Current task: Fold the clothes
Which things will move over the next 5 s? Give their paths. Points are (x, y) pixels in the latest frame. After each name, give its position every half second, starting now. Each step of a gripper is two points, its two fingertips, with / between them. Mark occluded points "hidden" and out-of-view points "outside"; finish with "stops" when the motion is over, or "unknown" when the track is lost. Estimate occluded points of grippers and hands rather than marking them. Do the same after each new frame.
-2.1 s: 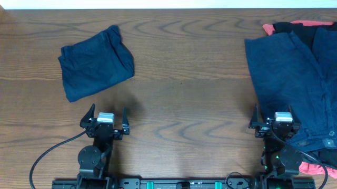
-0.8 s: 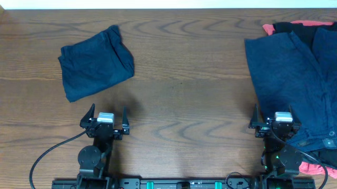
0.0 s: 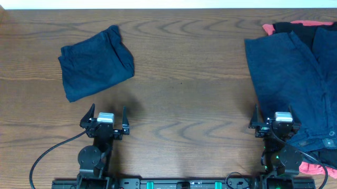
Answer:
blue denim shorts: (299, 88) (299, 88) (299, 88) (299, 88) (299, 88) (299, 88) (299, 88) (299, 87) (287, 82) (261, 82) (245, 82)
robot's left gripper: (95, 105)/(124, 108) (95, 106)/(123, 107) (94, 107)/(122, 107) (103, 104)/(130, 105) (106, 108)/(132, 109) (106, 108)/(132, 109) (106, 107)/(132, 108) (106, 106)/(132, 106) (106, 105)/(132, 106) (106, 105)/(132, 106) (108, 101)/(134, 102)
robot's right gripper: (257, 104)/(288, 106) (257, 104)/(288, 106) (261, 102)/(292, 105) (254, 97)/(283, 99) (260, 118)/(280, 120) (268, 129)/(279, 130) (274, 129)/(274, 129) (271, 124)/(271, 124) (226, 88)/(226, 88) (181, 83)/(181, 83) (190, 75)/(213, 64)

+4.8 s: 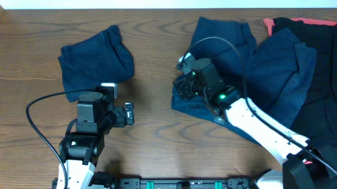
folded navy garment: (96, 64) (96, 64) (96, 64) (96, 64) (96, 64) (96, 64) (96, 64) (96, 64) (96, 64) (92, 63) (76, 67)
blue denim shorts: (245, 82) (245, 82) (245, 82) (245, 82) (245, 82) (235, 81) (215, 79) (194, 78) (183, 78) stops
robot's left gripper: (106, 104)/(132, 104) (120, 101)/(143, 101) (143, 98)/(161, 94) (164, 100)/(181, 96) (175, 102)/(188, 100) (176, 103)/(176, 103) (122, 76)/(135, 69) (134, 103)/(152, 94) (98, 71)/(110, 65) (90, 80)/(100, 74) (57, 83)/(65, 76)
robot's right gripper: (175, 82)/(193, 70) (214, 76)/(240, 68) (225, 78)/(251, 73) (225, 80)/(251, 76) (227, 81)/(250, 77) (230, 84)/(251, 81) (239, 87)/(257, 85) (243, 88)/(260, 87) stops

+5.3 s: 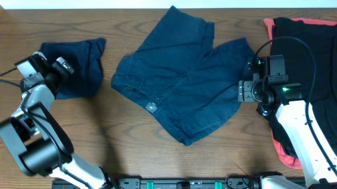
blue denim shorts: (183, 78) (183, 78) (184, 77) (177, 73) (169, 70) (165, 70) stops
black garment: (305, 88) (305, 88) (305, 88) (305, 88) (305, 88) (305, 88) (306, 89) (309, 92) (311, 94) stops
coral red garment: (303, 92) (303, 92) (303, 92) (303, 92) (303, 92) (303, 92) (304, 94) (306, 97) stops
robot's left gripper: (53, 78)/(69, 63) (89, 78)/(109, 66) (111, 88)/(128, 76) (115, 58)/(115, 58) (105, 70)/(122, 56) (133, 99)/(154, 91) (146, 107)/(168, 104) (146, 107)/(168, 105) (143, 108)/(165, 104) (131, 126)/(155, 118) (138, 138)/(156, 120)
robot's right gripper: (241, 89)/(263, 87) (236, 88)/(264, 87) (236, 88)/(264, 87) (237, 87)/(265, 87) (250, 78)/(275, 81) (266, 73)/(266, 73) (280, 83)/(280, 83) (322, 103)/(322, 103) (279, 70)/(288, 73) (257, 72)/(271, 73) (259, 72)/(272, 73)

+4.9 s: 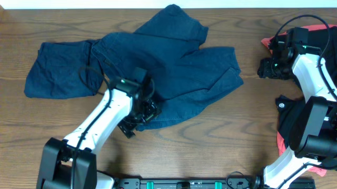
blue denim shorts: (165, 70) (165, 70) (165, 70) (165, 73) (164, 73) (164, 73) (166, 71) (179, 76) (181, 87) (182, 94) (182, 94)
robot's left gripper: (134, 134)/(155, 118) (137, 137)/(150, 118) (136, 135)/(144, 123) (136, 135)/(140, 130) (133, 127)/(137, 123) (132, 129)/(135, 126) (134, 126)/(135, 126) (140, 119)/(140, 119) (136, 117)/(137, 117) (129, 102)/(129, 101) (128, 98)/(128, 98)
robot's right gripper: (259, 72)/(272, 73) (259, 72)/(273, 74) (259, 74)/(273, 75) (254, 79)/(269, 81) (231, 95)/(244, 98) (229, 88)/(233, 90) (247, 83)/(247, 83) (285, 72)/(285, 72) (299, 44)/(299, 44) (266, 31)/(266, 31) (238, 58)/(252, 59)

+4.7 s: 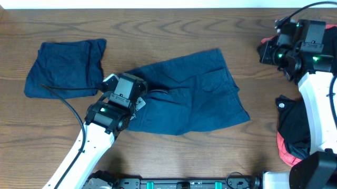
blue denim shorts: (182, 94) (182, 94) (182, 94) (182, 93) (184, 72) (180, 71) (175, 72) (171, 75) (170, 75) (170, 75) (187, 84)
robot's left gripper: (129, 100)/(130, 99) (128, 99)/(128, 98) (128, 99)/(128, 98) (127, 99)/(128, 98) (123, 96)/(124, 95) (118, 89)/(118, 89) (116, 81)/(116, 81) (93, 75)/(113, 58) (122, 78)/(127, 75) (130, 90)/(134, 87) (137, 109)/(144, 106)
robot's right gripper: (257, 50)/(262, 51) (226, 68)/(241, 68) (219, 75)/(225, 75) (224, 76)/(224, 76) (243, 18)/(243, 18) (226, 16)/(226, 16) (215, 21)/(218, 21) (212, 26)/(225, 25) (215, 46)/(215, 46) (215, 72)/(215, 72) (241, 88)/(241, 88)

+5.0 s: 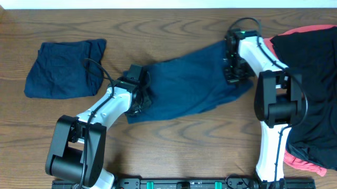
blue denim shorts: (187, 84) (191, 88) (192, 89) (192, 89) (188, 89) (184, 88) (179, 87) (175, 80) (172, 75) (167, 79) (163, 82)
robot's left gripper: (137, 109)/(144, 106) (131, 100)/(151, 94) (112, 104)/(133, 93) (130, 104)/(146, 94) (139, 103)/(144, 100) (140, 106)/(140, 106) (135, 89)/(136, 88) (134, 73)/(134, 72) (135, 70)/(135, 70) (135, 64)/(135, 64) (134, 64)/(135, 64)
robot's right gripper: (241, 88)/(241, 88) (251, 81)/(251, 81) (220, 61)/(239, 59) (209, 65)/(226, 61) (209, 65)/(226, 61) (213, 66)/(219, 65) (194, 79)/(194, 79) (175, 102)/(175, 102) (169, 93)/(169, 93) (167, 93)/(167, 93) (151, 107)/(151, 107)

